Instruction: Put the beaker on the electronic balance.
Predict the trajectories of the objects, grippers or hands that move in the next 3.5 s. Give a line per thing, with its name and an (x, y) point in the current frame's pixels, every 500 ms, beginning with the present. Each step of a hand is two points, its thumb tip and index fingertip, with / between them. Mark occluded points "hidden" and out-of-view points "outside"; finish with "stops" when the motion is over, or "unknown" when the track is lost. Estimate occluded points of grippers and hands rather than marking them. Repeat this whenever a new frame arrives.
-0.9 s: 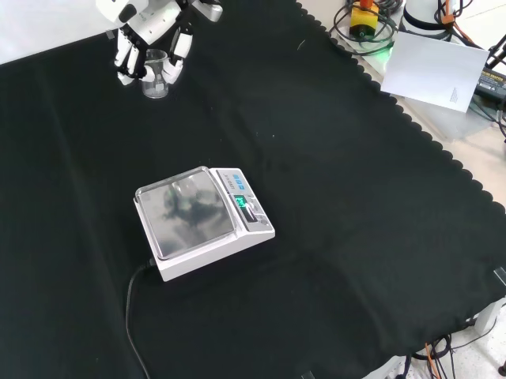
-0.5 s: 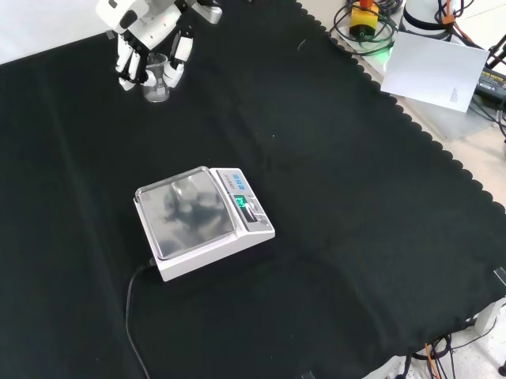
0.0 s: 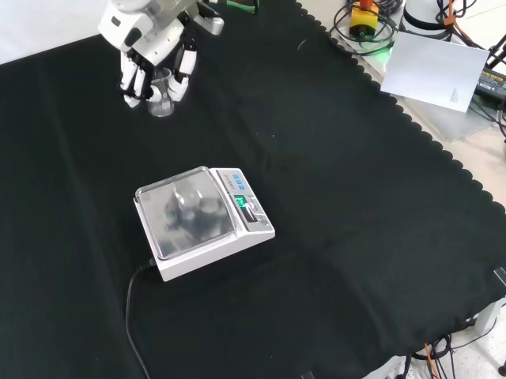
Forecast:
clear glass beaker: (160, 92) (166, 122) (172, 152) (179, 177) (185, 190) stops
white five-fingered robot hand: (174, 96)/(156, 96) (180, 125)/(163, 127) (185, 153)/(169, 157) (192, 177)/(177, 184) (198, 188)/(183, 200) (202, 191)/(181, 205) (215, 189)/(182, 207) (220, 181)/(173, 207)

